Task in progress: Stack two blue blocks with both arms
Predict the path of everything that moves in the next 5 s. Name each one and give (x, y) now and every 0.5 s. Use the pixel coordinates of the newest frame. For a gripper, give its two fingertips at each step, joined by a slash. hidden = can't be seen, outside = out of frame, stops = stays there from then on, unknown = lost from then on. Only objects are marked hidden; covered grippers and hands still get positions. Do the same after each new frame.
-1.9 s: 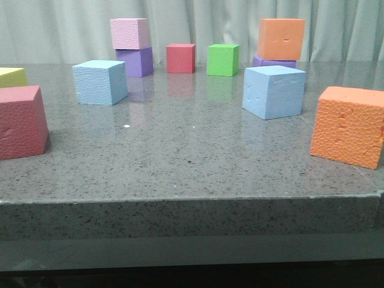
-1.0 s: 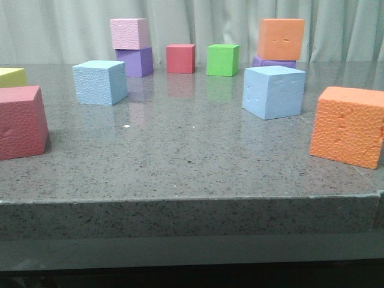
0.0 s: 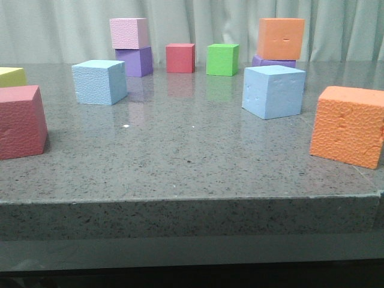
light blue foam block: (274, 92) (274, 92) (274, 92) (274, 92) (274, 92) (274, 92) (274, 92) (274, 92) (277, 69) (199, 62) (181, 112)
robot's right gripper: outside outside outside outside outside outside (252, 17)/(293, 21) (240, 64)/(278, 66) (247, 42)/(276, 44) (162, 32)/(195, 35) (146, 84)/(180, 83)

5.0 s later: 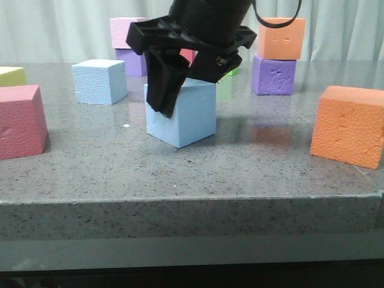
light blue foam block: (100, 82) (100, 82) (100, 82) (100, 82) (100, 82) (100, 82) (100, 82) (100, 82) (100, 82) (98, 69) (92, 40)
robot's left gripper: outside outside outside outside outside outside outside outside (88, 28)/(127, 31) (93, 43)/(129, 46) (93, 34)/(120, 36)
robot's right gripper: (146, 84)/(180, 82) outside outside outside outside outside outside outside outside stops

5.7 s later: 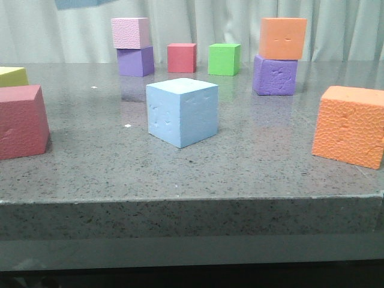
light blue foam block: (84, 0) (140, 4) (175, 42) (176, 57) stops
robot's left gripper: outside outside outside (166, 4)/(200, 1) outside outside outside outside outside outside outside

